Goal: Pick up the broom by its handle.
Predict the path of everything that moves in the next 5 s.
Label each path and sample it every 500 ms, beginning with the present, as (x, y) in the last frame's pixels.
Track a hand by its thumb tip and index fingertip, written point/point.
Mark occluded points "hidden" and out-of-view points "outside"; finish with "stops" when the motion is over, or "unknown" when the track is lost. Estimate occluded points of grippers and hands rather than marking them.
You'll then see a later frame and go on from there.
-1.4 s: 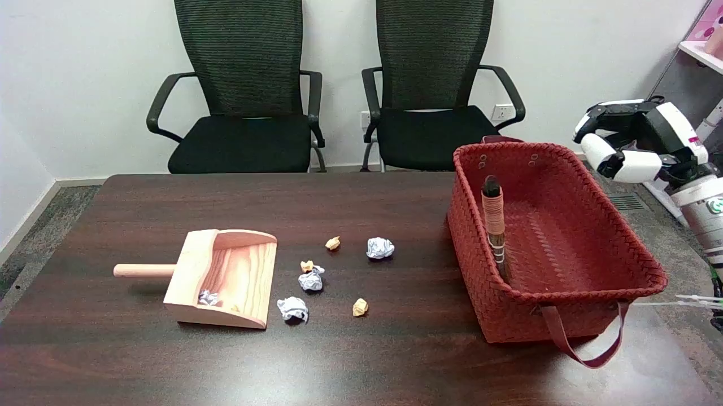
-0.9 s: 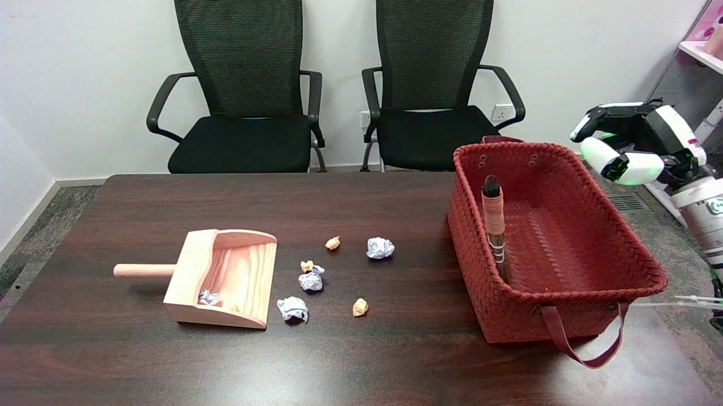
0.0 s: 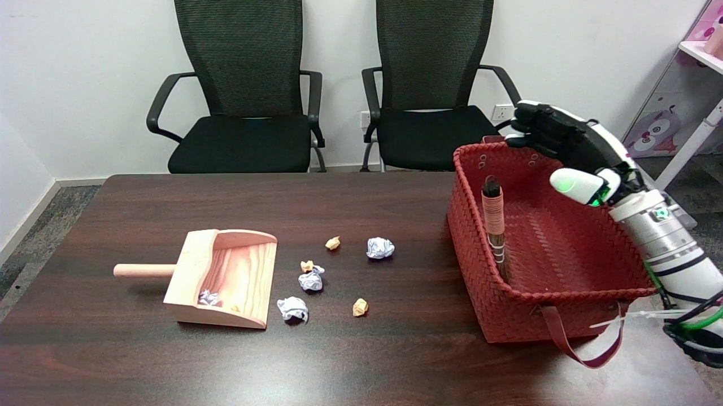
small straw broom: (498, 246) (498, 246) (498, 246) (498, 246) (498, 246) (506, 247) (511, 245) (515, 233) (520, 217) (525, 200) (526, 178)
white and black robot hand: (555, 178)/(516, 106) (533, 186)/(485, 119) (513, 197)/(458, 136) (500, 214)/(444, 157) (496, 223)/(444, 171) (490, 223)/(445, 186) (483, 217)/(466, 195) (481, 197)/(481, 186) (483, 170)/(484, 168) (485, 143)/(486, 151) (490, 110)/(493, 121)

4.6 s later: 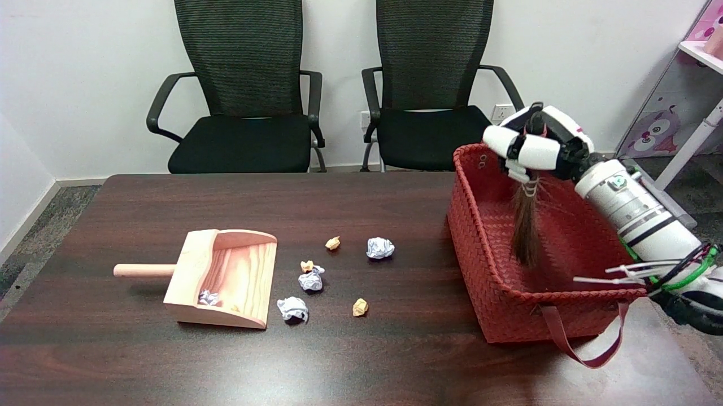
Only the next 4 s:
small straw broom: (526, 193) (526, 175) (519, 158) (515, 139) (508, 123) (494, 125) (480, 136) (475, 146) (472, 142)
white and black robot hand: (487, 134)/(490, 142) (490, 104)/(494, 116) (491, 70)/(497, 83) (483, 40)/(488, 52) (476, 13)/(483, 24) (462, 12)/(471, 24) (444, 30)/(454, 43) (434, 49)/(445, 61) (433, 44)/(444, 56)

